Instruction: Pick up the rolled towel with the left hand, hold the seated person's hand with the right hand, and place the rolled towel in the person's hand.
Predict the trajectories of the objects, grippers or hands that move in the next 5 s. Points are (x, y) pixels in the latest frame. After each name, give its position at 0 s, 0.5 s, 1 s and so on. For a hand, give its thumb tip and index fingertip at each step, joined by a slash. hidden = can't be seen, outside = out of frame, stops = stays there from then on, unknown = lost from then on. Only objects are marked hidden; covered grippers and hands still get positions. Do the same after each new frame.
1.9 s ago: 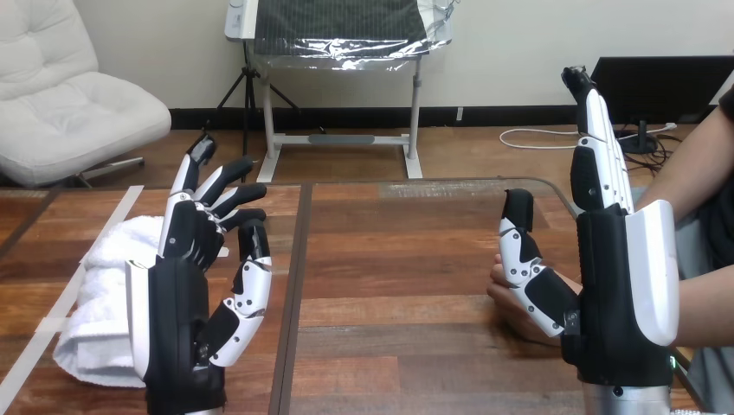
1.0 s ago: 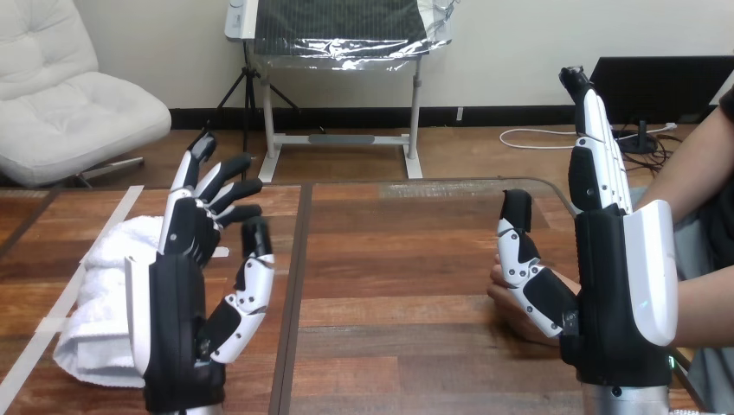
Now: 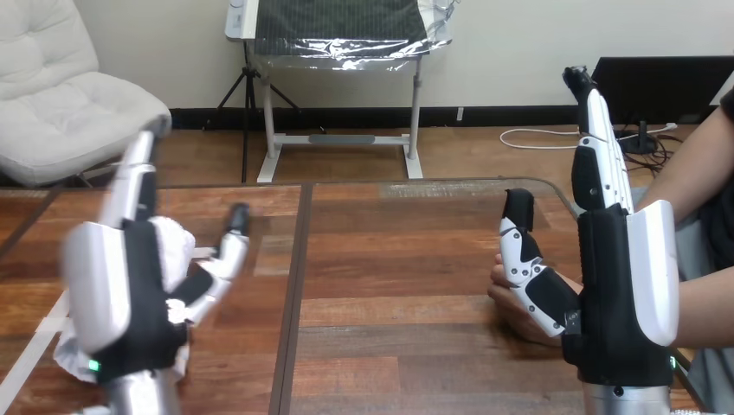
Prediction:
rolled white towel: (125, 300) (125, 300) (125, 300) (125, 300) (125, 300) (124, 301) (121, 301) (116, 303) (112, 304) (106, 306) (99, 307)
left robot hand: (241, 206)/(162, 118) (231, 199)/(147, 115) (222, 192)/(131, 112) (217, 192)/(121, 118) (230, 220)/(128, 162) (237, 243)/(132, 196) (235, 257)/(129, 213) (228, 269)/(122, 226) (221, 279)/(116, 230) (203, 294)/(109, 239) (172, 299)/(106, 251)
right robot hand: (520, 191)/(571, 70) (518, 192)/(570, 71) (517, 193)/(569, 72) (516, 194)/(567, 73) (515, 195)/(565, 75) (513, 196)/(563, 77) (512, 198)/(561, 80) (509, 199)/(557, 83) (509, 198)/(545, 85) (511, 194)/(541, 83) (514, 194)/(538, 85)

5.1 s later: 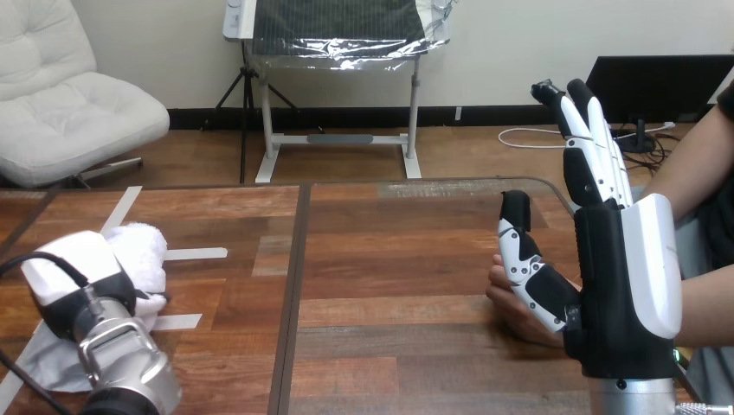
rolled white towel: (97, 307) (96, 309) (95, 310) (97, 310) (124, 304) (185, 298) (246, 292) (298, 284) (313, 268) (328, 253) (346, 255)
left robot hand: (165, 299)/(105, 253) (154, 304)/(105, 257) (151, 305)/(105, 258) (154, 306)/(108, 253) (172, 304)/(124, 251) (223, 296)/(174, 249) (274, 289)/(224, 248) (317, 281)/(267, 244) (332, 268)/(280, 229) (347, 255)/(294, 214) (364, 253)/(311, 214)
right robot hand: (515, 194)/(538, 86) (514, 195)/(531, 92) (514, 196)/(525, 99) (514, 196)/(525, 100) (513, 198)/(522, 103) (514, 199)/(523, 104) (515, 199)/(524, 104) (517, 199)/(527, 104) (522, 199)/(533, 105) (526, 198)/(539, 105) (517, 234)/(536, 136)

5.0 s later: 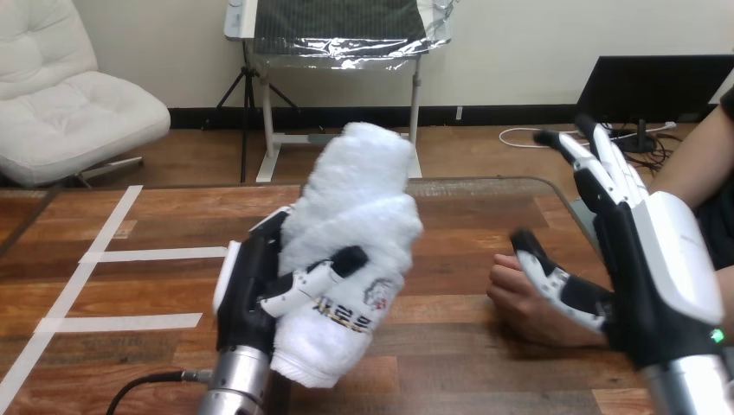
rolled white towel: (346, 255) (359, 257) stops
left robot hand: (364, 253)/(311, 214) (377, 257)/(325, 213) stops
right robot hand: (517, 234)/(536, 136) (547, 304)/(555, 194) (595, 337)/(593, 229) (619, 352)/(614, 251) (618, 361)/(608, 263) (622, 365)/(606, 271) (627, 368)/(604, 277) (628, 371)/(604, 280) (630, 374)/(604, 283) stops

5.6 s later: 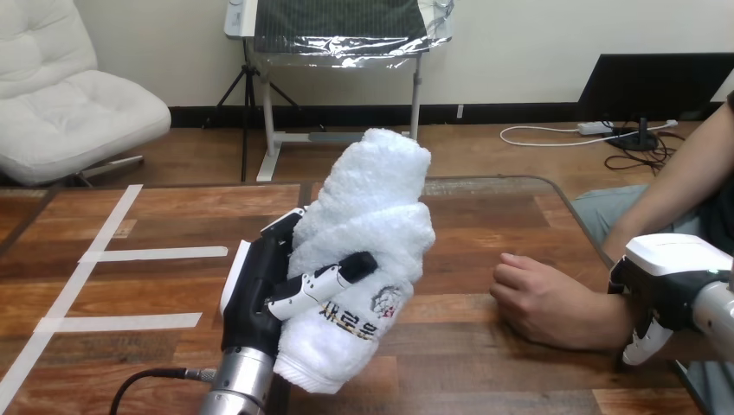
rolled white towel: (357, 260) (352, 259) (356, 262) (361, 266) (367, 271) (379, 261) (400, 245) (420, 236) (424, 240) stops
left robot hand: (374, 260)/(321, 216) (369, 257)/(316, 216) (372, 257)/(322, 220) (378, 258)/(329, 227) (383, 259)/(337, 233) (399, 249)/(352, 222) (424, 235)/(375, 207) (444, 228)/(396, 199) (449, 232)/(399, 201) stops
right robot hand: (622, 365)/(610, 288) (621, 362)/(613, 284) (616, 354)/(612, 276) (611, 346)/(611, 266) (606, 337)/(609, 257) (600, 328)/(604, 250) (595, 325)/(600, 247) stops
person's hand: (508, 264)/(499, 268) (507, 266)/(497, 270) (504, 262)/(486, 254) (500, 258)/(474, 233) (495, 253)/(461, 212) (481, 234)/(449, 204) (476, 232)/(443, 202) (480, 233)/(446, 194) (482, 238)/(444, 195) (483, 242)/(440, 202) (483, 242)/(440, 207)

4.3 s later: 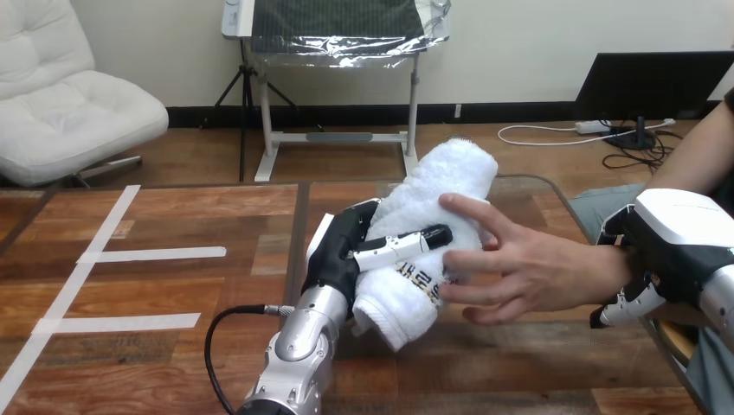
rolled white towel: (423, 243) (423, 244) (422, 246) (421, 247) (423, 248) (425, 248) (436, 248) (452, 247) (467, 245) (478, 244) (487, 243)
left robot hand: (450, 234)/(399, 203) (448, 234)/(398, 205) (447, 236)/(397, 207) (447, 235)/(396, 207) (449, 236)/(398, 207) (451, 236)/(401, 207) (459, 237)/(411, 207) (472, 235)/(426, 208) (485, 230)/(441, 210) (490, 226)/(449, 209) (495, 223)/(457, 209)
right robot hand: (593, 322)/(599, 245) (591, 323)/(597, 245) (589, 323)/(595, 244) (586, 322)/(592, 243) (587, 324)/(592, 246) (587, 325)/(593, 247) (592, 330)/(596, 250) (600, 333)/(598, 248) (605, 334)/(597, 240) (607, 335)/(598, 233) (608, 335)/(598, 225)
person's hand: (483, 242)/(440, 199) (483, 242)/(440, 205) (483, 241)/(441, 210) (483, 240)/(441, 210) (485, 241)/(444, 213) (487, 241)/(447, 213) (492, 241)/(456, 214) (501, 238)/(469, 211) (513, 234)/(482, 204) (521, 231)/(492, 202) (528, 229)/(501, 199)

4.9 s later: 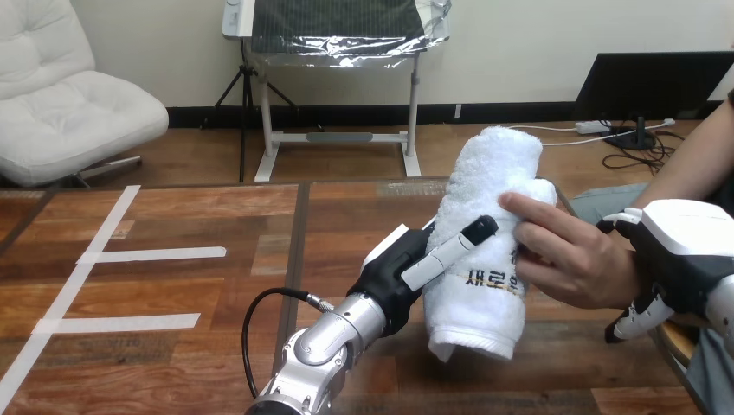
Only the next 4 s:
rolled white towel: (486, 243) (490, 243) (493, 243) (485, 233) (476, 225) (473, 221) (476, 230) (478, 238) (479, 242)
left robot hand: (494, 222)/(456, 209) (497, 223)/(459, 209) (499, 224)/(461, 209) (491, 210)/(456, 187) (455, 151)/(437, 123) (454, 110)/(448, 86) (401, 130)/(396, 101) (347, 150)/(344, 116) (297, 167)/(300, 128)
right robot hand: (609, 336)/(599, 227) (603, 333)/(594, 219) (594, 332)/(586, 214) (580, 323)/(570, 203) (567, 296)/(562, 180) (555, 276)/(562, 150) (544, 275)/(558, 141) (530, 272)/(551, 131) (510, 265)/(539, 120)
person's hand: (528, 229)/(500, 199) (530, 227)/(503, 198) (533, 227)/(506, 197) (528, 219)/(500, 189) (520, 207)/(492, 178) (517, 210)/(490, 180) (519, 217)/(491, 189) (520, 224)/(492, 197) (521, 226)/(493, 198)

